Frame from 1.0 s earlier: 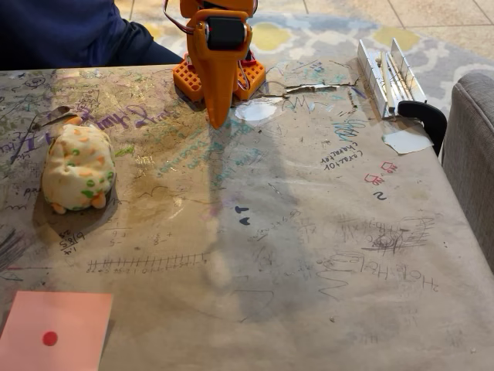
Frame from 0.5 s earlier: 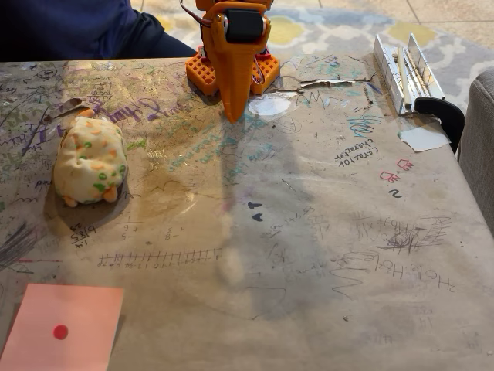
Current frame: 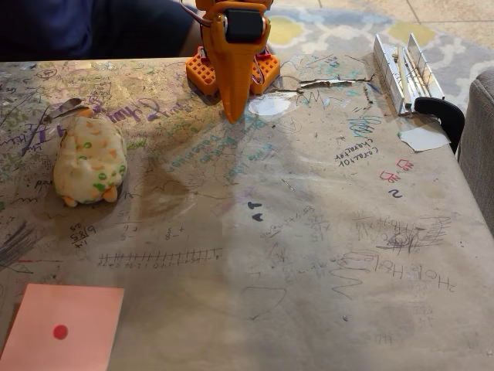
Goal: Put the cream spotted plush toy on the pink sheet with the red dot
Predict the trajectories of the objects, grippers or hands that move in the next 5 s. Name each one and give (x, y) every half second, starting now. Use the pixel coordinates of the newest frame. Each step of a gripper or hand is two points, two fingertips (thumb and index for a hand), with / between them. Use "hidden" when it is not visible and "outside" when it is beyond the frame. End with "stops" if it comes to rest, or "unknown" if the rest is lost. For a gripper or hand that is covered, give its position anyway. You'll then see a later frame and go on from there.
cream spotted plush toy: (90, 160) (90, 160) (90, 160) (90, 160) (90, 162) (93, 163) (94, 151) (174, 49) hidden (151, 3) (101, 147)
orange robot gripper: (233, 124)/(235, 119) (228, 123)/(230, 118) (212, 122)/(215, 118) (83, 104)/(101, 107) (58, 169)/(90, 144) (80, 176)/(103, 147) (96, 162)/(104, 145) outside outside outside (126, 43)/(131, 23)
human hand: outside outside (178, 26)/(188, 15) outside (175, 20)/(182, 8) (169, 22)/(176, 7) (167, 21)/(173, 5) outside (174, 17)/(183, 4) outside (172, 15)/(181, 2)

